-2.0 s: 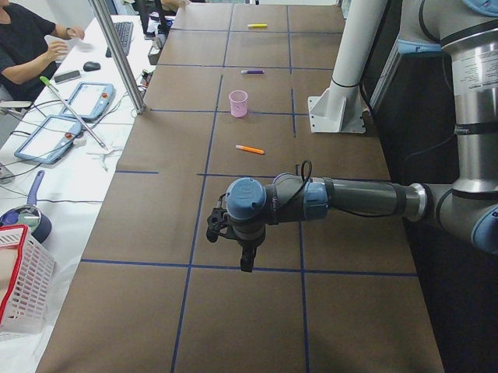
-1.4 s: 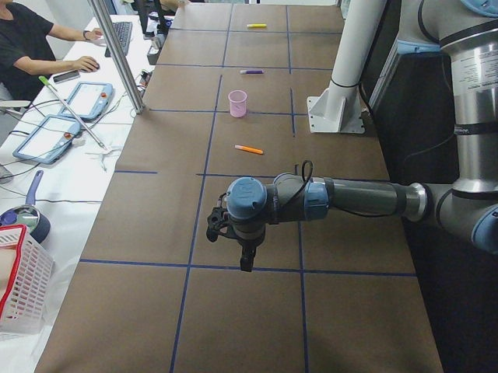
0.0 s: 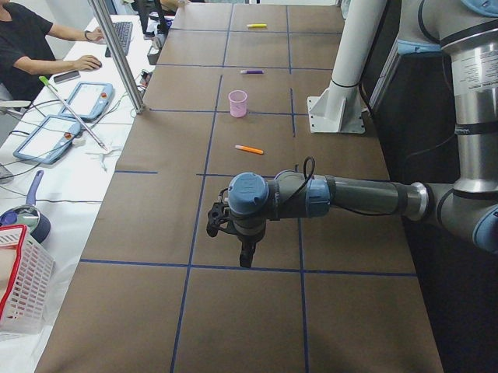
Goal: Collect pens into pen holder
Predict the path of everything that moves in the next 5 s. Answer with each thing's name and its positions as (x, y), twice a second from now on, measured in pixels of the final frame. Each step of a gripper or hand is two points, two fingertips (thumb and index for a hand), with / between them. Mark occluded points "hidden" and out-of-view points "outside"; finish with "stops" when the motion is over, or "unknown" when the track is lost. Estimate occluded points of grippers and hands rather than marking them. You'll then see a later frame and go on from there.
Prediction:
green pen: hidden hidden (242, 204) (242, 204) (242, 204) (242, 204) (242, 204) (242, 204) (242, 204) (242, 204) (241, 182)
robot's left gripper: (249, 261)/(255, 232) (247, 246)/(254, 219) (233, 223)/(244, 200) (228, 208)/(238, 188) (227, 208)/(237, 191) (227, 209)/(236, 195) (230, 209)/(237, 198) (231, 207)/(237, 198) (232, 207)/(238, 199) (234, 206)/(238, 199) (234, 191)/(236, 188)

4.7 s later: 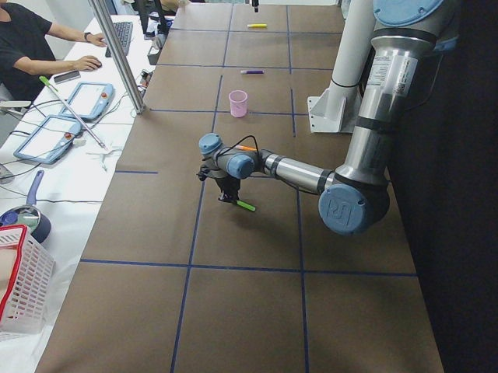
green pen: (242, 204) (240, 163) (237, 122) (236, 102) (234, 95) (232, 88) (233, 89) (235, 95) (237, 101) stops
robot's left gripper: (235, 203)/(237, 200) (229, 168)/(231, 165) (227, 118)/(228, 116) (226, 85)/(228, 83) (223, 77)/(225, 74) (228, 82)/(229, 80) (229, 89)/(233, 84) (225, 89)/(232, 78) (215, 100)/(222, 88) stops
robot's right gripper: (256, 13)/(254, 7) (256, 13)/(254, 7) (256, 13)/(253, 7) (256, 13)/(253, 7) (256, 13)/(253, 7) (256, 13)/(253, 7) (256, 13)/(253, 7) (257, 15)/(255, 10) (259, 19)/(258, 13) (254, 21)/(255, 15) (250, 25)/(251, 19)

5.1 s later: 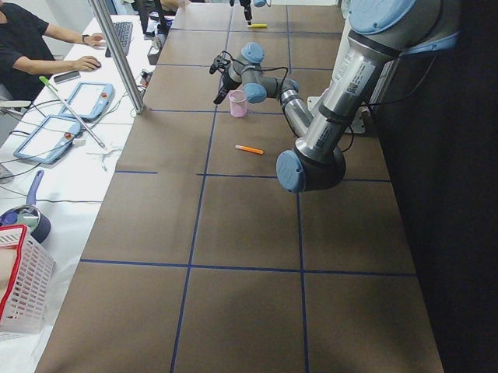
yellow pen: (257, 26) (257, 26) (256, 25) (256, 25) (253, 25) (246, 24) (239, 23) (236, 42) hidden hidden hidden
human hand on the right: (100, 45)/(107, 40) (52, 62)/(58, 63) outside outside outside outside outside outside outside outside outside
robot's right gripper: (250, 25)/(251, 20) (252, 27)/(253, 21) (253, 28)/(254, 23) (254, 27)/(254, 26) (251, 26)/(251, 24) (242, 17)/(241, 16) (233, 22)/(233, 21) (229, 45)/(228, 44) (229, 59)/(229, 58) (227, 72)/(227, 71) (225, 78)/(226, 76)

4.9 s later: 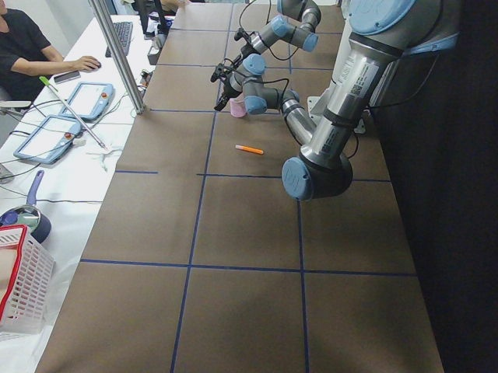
robot's left gripper: (216, 109)/(223, 97) (216, 110)/(223, 97) (216, 111)/(223, 98) (218, 119)/(224, 107) (226, 134)/(232, 122) (232, 138)/(238, 124) (234, 142)/(239, 129) (240, 150)/(243, 140) (244, 154)/(247, 145) stops
robot's right gripper: (225, 77)/(225, 75) (228, 82)/(229, 79) (230, 80)/(232, 72) (227, 65)/(231, 60) (227, 54)/(232, 48) (226, 48)/(232, 43) (229, 48)/(233, 42) (235, 42)/(236, 36) stops

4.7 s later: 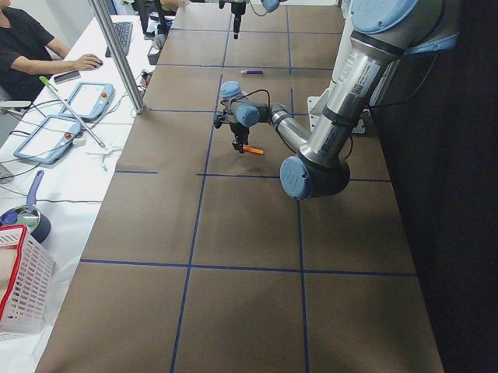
orange pen: (250, 149) (249, 149) (249, 149) (245, 134) (238, 112) (232, 90) (232, 86) (233, 87) (236, 95) stops
robot's left gripper: (243, 153)/(246, 146) (241, 152)/(245, 146) (242, 150)/(243, 148) (239, 134)/(240, 132) (229, 102)/(231, 100) (225, 87)/(226, 85) (227, 83)/(228, 81) (228, 83)/(229, 81) (229, 86)/(230, 83) (227, 88)/(232, 80) (225, 89)/(230, 82)
robot's right gripper: (236, 41)/(237, 34) (236, 41)/(237, 34) (235, 41)/(237, 34) (235, 41)/(237, 34) (235, 41)/(237, 34) (235, 40)/(237, 34) (235, 40)/(237, 33) (235, 40)/(237, 33) (235, 40)/(237, 33) (235, 40)/(237, 34) (239, 53)/(240, 46)

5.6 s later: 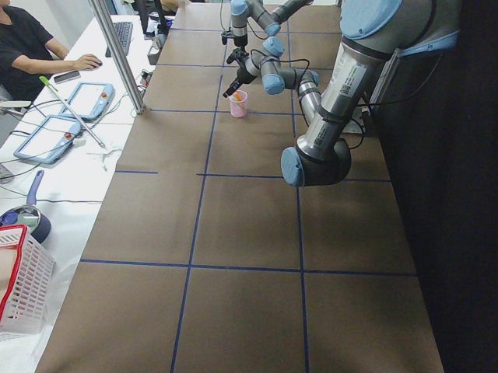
robot's left gripper: (224, 97)/(230, 89) (224, 98)/(230, 90) (224, 98)/(231, 90) (225, 98)/(231, 90) (225, 98)/(231, 91) (225, 99)/(231, 91) (225, 99)/(231, 91) (225, 103)/(231, 95) (225, 109)/(231, 100) (226, 118)/(233, 109) (226, 119)/(233, 110)
robot's right gripper: (242, 69)/(243, 61) (245, 74)/(245, 66) (248, 76)/(248, 69) (249, 77)/(249, 71) (249, 76)/(249, 73) (248, 75)/(248, 73) (243, 73)/(244, 71) (235, 75)/(236, 73) (229, 78)/(230, 77) (230, 80)/(231, 79) (231, 82)/(232, 80)

